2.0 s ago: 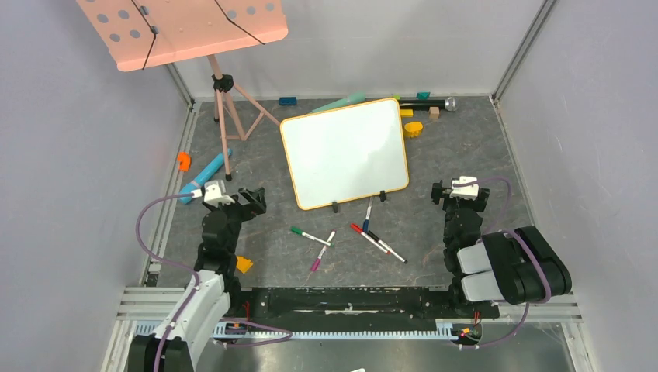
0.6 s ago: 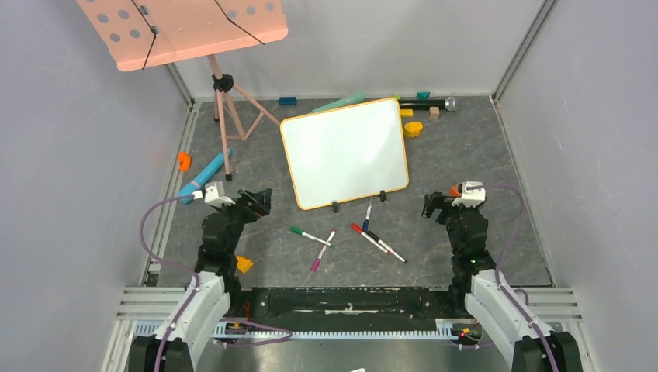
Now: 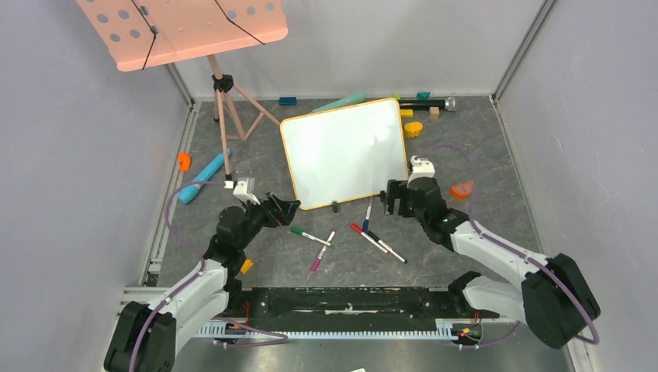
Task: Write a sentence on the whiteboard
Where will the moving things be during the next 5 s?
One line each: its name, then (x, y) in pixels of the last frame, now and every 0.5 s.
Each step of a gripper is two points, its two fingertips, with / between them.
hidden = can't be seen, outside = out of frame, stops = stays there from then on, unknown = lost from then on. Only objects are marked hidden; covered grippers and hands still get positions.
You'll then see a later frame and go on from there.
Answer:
blue marker with white barrel: (367, 215) (367, 215) (373, 220) stops
blue marker cap: (365, 226) (365, 226) (373, 233) (377, 237) stops
black-capped marker: (387, 246) (387, 246) (393, 248) (401, 248) (408, 244) stops
robot's left gripper: (278, 201)/(298, 201) (287, 201)/(306, 204) (287, 198)/(306, 202) (283, 198)/(302, 201) (264, 196)/(288, 193) (261, 183)/(283, 179) (273, 176)/(293, 180) (288, 172)/(303, 177) (296, 166)/(305, 172) (302, 167)/(305, 169) (305, 169)/(312, 175)
robot's right gripper: (386, 199)/(412, 198) (366, 209)/(387, 209) (370, 218)/(372, 218) (375, 228)/(389, 227) (391, 197)/(413, 195) (402, 189)/(422, 185) (387, 209)/(406, 207) (401, 174)/(420, 173) (392, 152)/(403, 150) (401, 161)/(404, 160) (397, 168)/(411, 166)

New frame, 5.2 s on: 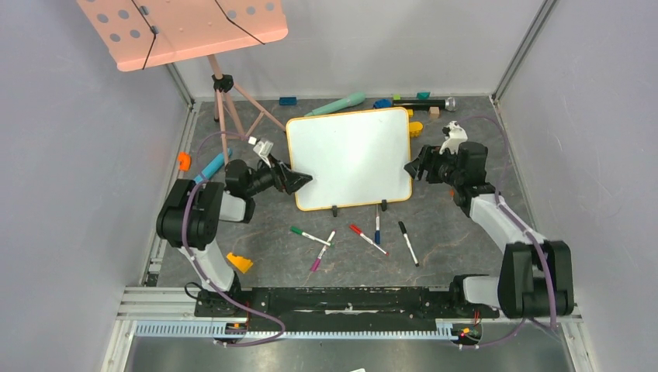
blue marker with white barrel: (377, 223) (377, 223) (377, 223) (377, 223) (369, 219) (349, 211) (331, 204) (327, 203) (336, 215) (343, 220) (347, 224)
blue marker cap: (377, 237) (377, 237) (377, 237) (378, 238) (372, 236) (352, 230) (333, 223) (329, 220) (334, 230) (339, 238) (341, 243)
robot's left gripper: (300, 169)/(311, 176) (274, 181)/(292, 185) (260, 196)/(278, 191) (262, 202)/(279, 195) (292, 202)/(306, 208) (323, 214)/(332, 225) (330, 217)/(334, 227) (334, 223)/(334, 223) (338, 232)/(338, 232) (344, 241)/(344, 241) (346, 243)/(346, 243)
robot's right gripper: (406, 166)/(423, 166) (388, 199)/(403, 198) (375, 224)/(388, 223) (374, 228)/(374, 228) (375, 222)/(375, 222) (344, 216)/(344, 216) (332, 211)/(332, 211) (325, 211)/(327, 210) (337, 182)/(355, 175) (340, 213)/(353, 201) (344, 234)/(353, 225)

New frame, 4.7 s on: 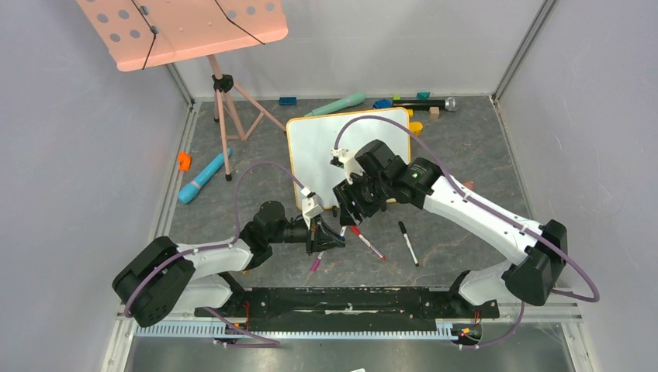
blue marker with white barrel: (344, 222) (348, 225) (352, 226) (355, 227) (358, 230) (360, 231) (360, 232) (361, 231) (361, 230) (361, 231) (368, 224)
robot's right gripper: (341, 222)/(353, 212) (344, 236)/(353, 227) (344, 227)/(352, 218) (345, 231)/(352, 223) (352, 232)/(352, 231) (358, 233)/(359, 233) (350, 229)/(351, 229) (348, 228)/(356, 219) (351, 239)/(358, 232) (353, 240)/(353, 240) (363, 229)/(363, 228)

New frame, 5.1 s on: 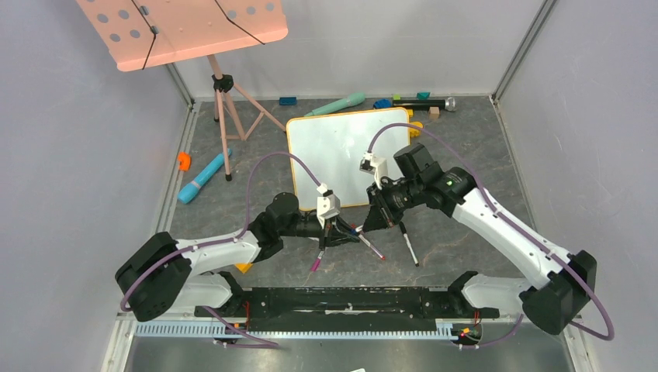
blue marker with white barrel: (369, 223) (387, 213) (403, 202) (412, 194) (414, 193) (414, 197) (411, 197) (411, 197) (407, 197) (407, 193) (407, 191)
blue marker cap: (351, 232) (349, 237) (346, 235) (344, 233) (349, 242) (353, 248) stops
robot's left gripper: (358, 236)/(358, 237) (360, 233)/(360, 235) (351, 243)/(351, 245) (344, 226)/(344, 227) (337, 232)/(343, 239) (330, 215)/(346, 235) (319, 205)/(337, 227) (277, 198)/(303, 210) (271, 193)/(295, 202) (293, 173)/(301, 181) (298, 169)/(302, 176)
robot's right gripper: (365, 227)/(366, 226) (368, 224)/(369, 223) (398, 205)/(399, 205) (406, 196)/(407, 195) (409, 194)/(410, 193) (409, 196)/(410, 196) (408, 198)/(409, 197) (407, 198)/(408, 197) (402, 197)/(403, 197) (404, 193)/(405, 192) (404, 192)/(405, 191)

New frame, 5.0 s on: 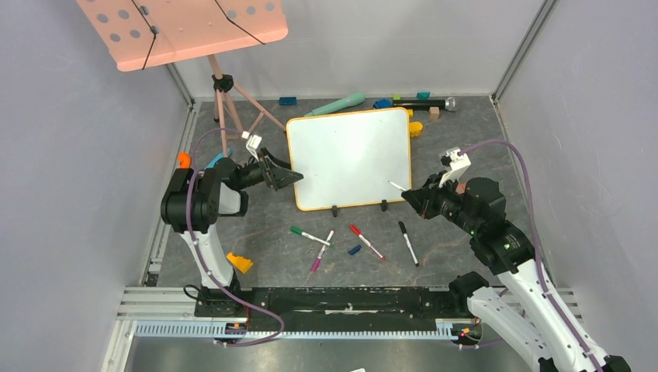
blue marker with white barrel: (407, 191) (407, 192) (409, 192) (408, 193) (407, 193) (405, 194) (406, 195) (410, 199) (424, 208) (435, 212) (417, 193)
robot's left gripper: (298, 168)/(302, 175) (299, 173)/(301, 177) (308, 175)/(310, 184) (312, 185)/(312, 185) stops
robot's right gripper: (404, 192)/(405, 191) (404, 193)/(405, 193) (406, 194)/(407, 193) (405, 194)/(406, 194) (403, 193)/(404, 193) (402, 196)/(403, 195) (406, 195)/(407, 195) (406, 199)/(407, 199) (420, 210)/(422, 210) (431, 210)/(432, 210) (413, 190)/(414, 191)

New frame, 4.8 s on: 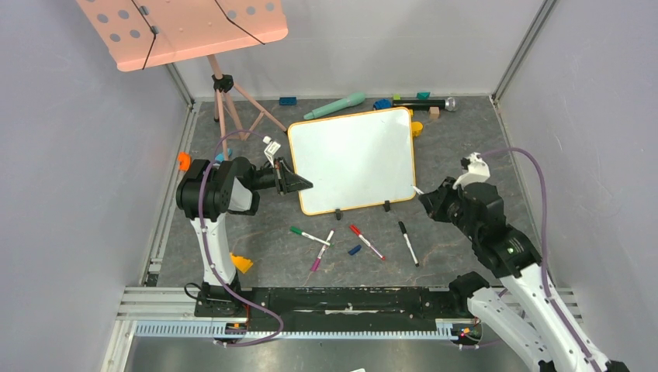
blue marker with white barrel: (427, 197) (396, 183) (366, 169) (336, 161) (315, 157) (310, 149) (311, 143) (311, 140) (311, 138) (315, 146) (318, 151)
robot's right gripper: (421, 196)/(422, 196) (383, 177)/(384, 177) (347, 165)/(348, 165) (338, 155)/(339, 154) (311, 154)/(312, 153) (309, 147)/(311, 146) (311, 142)/(313, 142) (309, 140)/(311, 139) (312, 137)/(313, 136) (314, 144)/(315, 143) (319, 152)/(320, 152)

